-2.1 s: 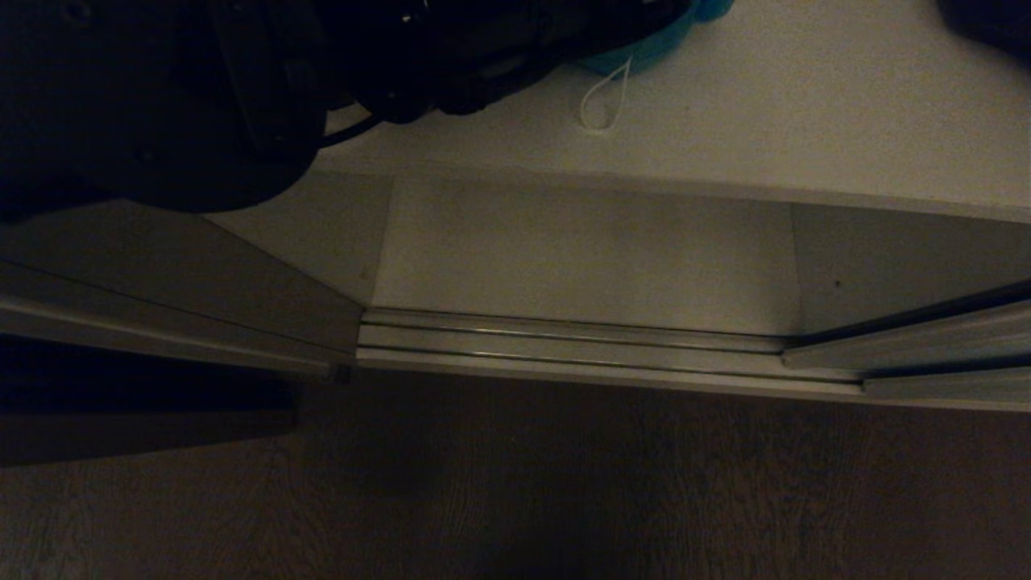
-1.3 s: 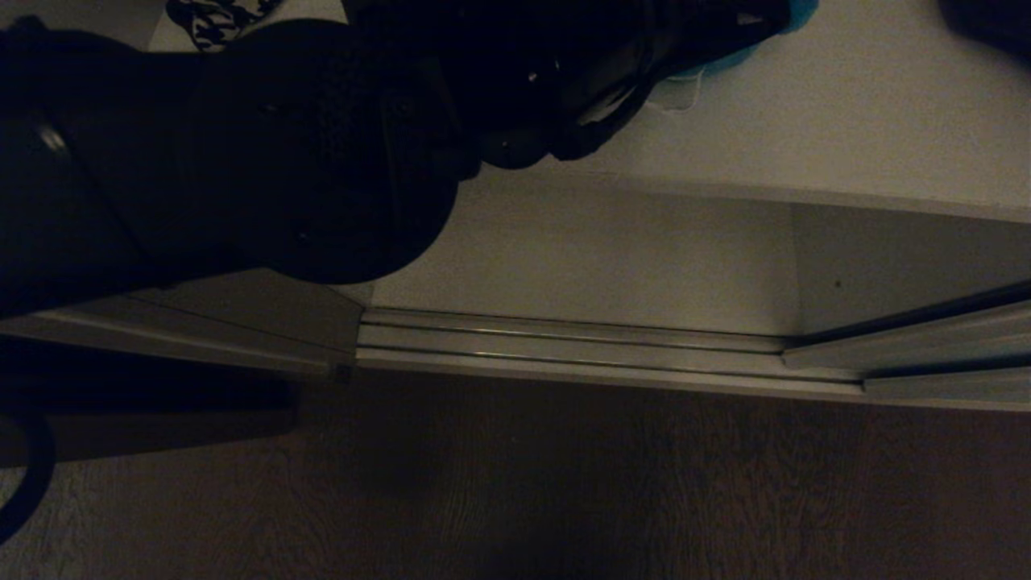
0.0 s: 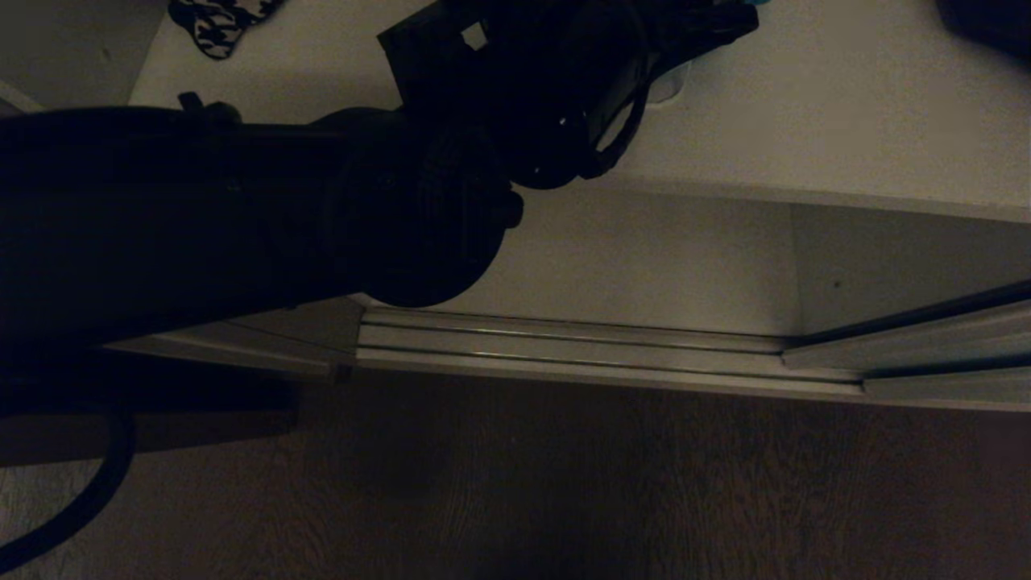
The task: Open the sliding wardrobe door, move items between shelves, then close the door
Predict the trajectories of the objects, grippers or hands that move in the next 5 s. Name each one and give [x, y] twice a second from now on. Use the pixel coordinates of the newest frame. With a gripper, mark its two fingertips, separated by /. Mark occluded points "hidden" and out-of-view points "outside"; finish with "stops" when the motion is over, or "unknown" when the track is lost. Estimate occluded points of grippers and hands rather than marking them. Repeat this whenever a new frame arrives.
blue plush toy: [701, 3] hidden hidden hidden [649, 0] [644, 0] [641, 0] [641, 0] [639, 0] [631, 0] [630, 0]
robot's left gripper: outside outside outside outside outside outside outside outside outside [72, 5]/[73, 6] outside

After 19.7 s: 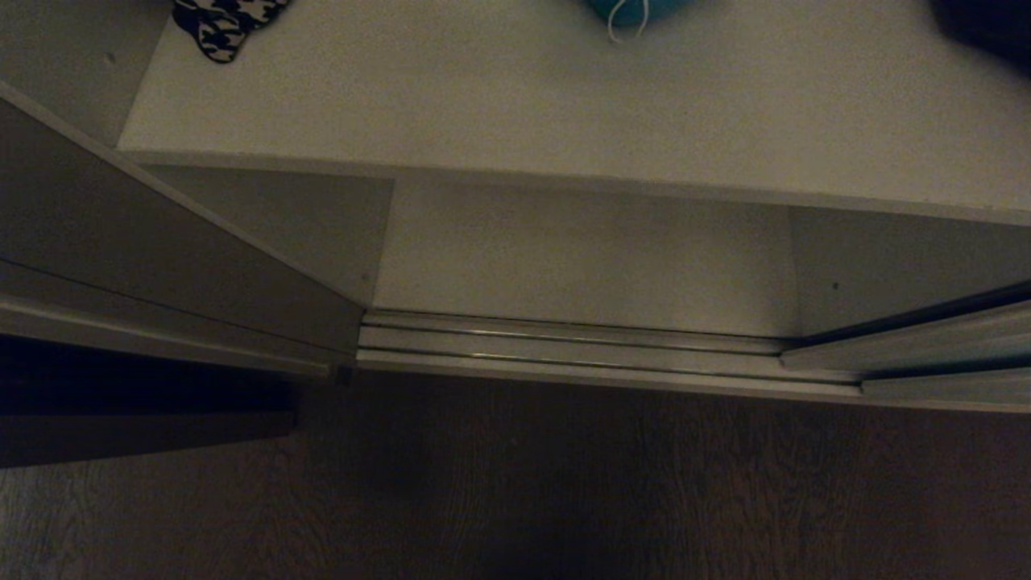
blue plush toy: [638, 0] [638, 0] [638, 0] [629, 12] [615, 31] [599, 67] [586, 115] [580, 145] [577, 161] stops

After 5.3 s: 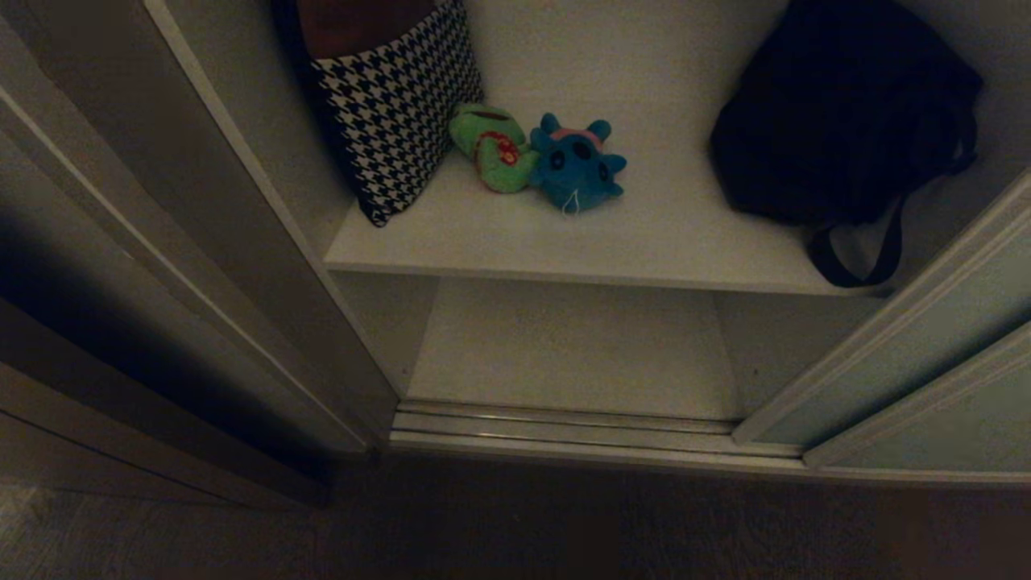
blue plush toy: [575, 163] [535, 164] [512, 164] stops

